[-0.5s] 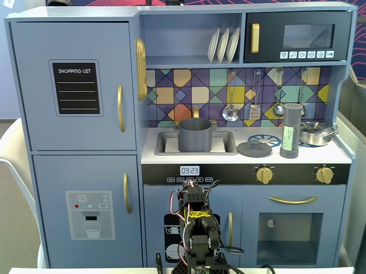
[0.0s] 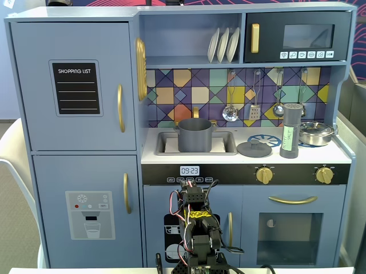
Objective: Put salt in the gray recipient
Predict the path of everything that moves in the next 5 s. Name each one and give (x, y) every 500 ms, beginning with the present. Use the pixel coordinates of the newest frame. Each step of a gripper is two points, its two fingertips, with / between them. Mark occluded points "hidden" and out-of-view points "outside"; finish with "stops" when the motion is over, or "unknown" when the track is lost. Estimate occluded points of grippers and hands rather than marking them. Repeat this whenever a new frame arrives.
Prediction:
gray salt shaker: (291, 131) (291, 131) (291, 131) (291, 131) (291, 131) (290, 131) (280, 118) (222, 97) (188, 91) (186, 90) (184, 90)
black robot gripper: (193, 183)/(186, 183) (228, 165)/(217, 163) (263, 146)/(248, 143) (289, 134)/(271, 130) (300, 130)/(283, 127) (303, 126)/(289, 124) (292, 115)/(277, 112) (228, 101)/(222, 91) (187, 96)/(197, 85) (184, 95)/(195, 86) (180, 94)/(193, 86)

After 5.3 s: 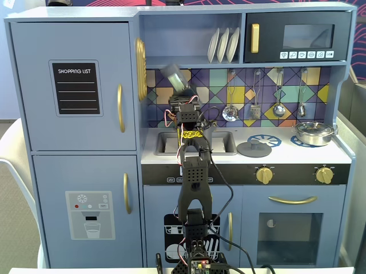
gray salt shaker: (183, 89) (188, 87) (193, 86) (226, 99) (259, 112) (287, 124) (292, 129) stops
black robot gripper: (178, 94)/(192, 86) (185, 93)/(195, 82) (191, 93)/(198, 79) (230, 101)/(228, 92) (268, 109)/(258, 105) (300, 117)/(283, 117) (304, 124)/(289, 122) (305, 127)/(289, 124) (306, 127)/(287, 125) (284, 136)/(266, 131) (204, 150)/(193, 150)

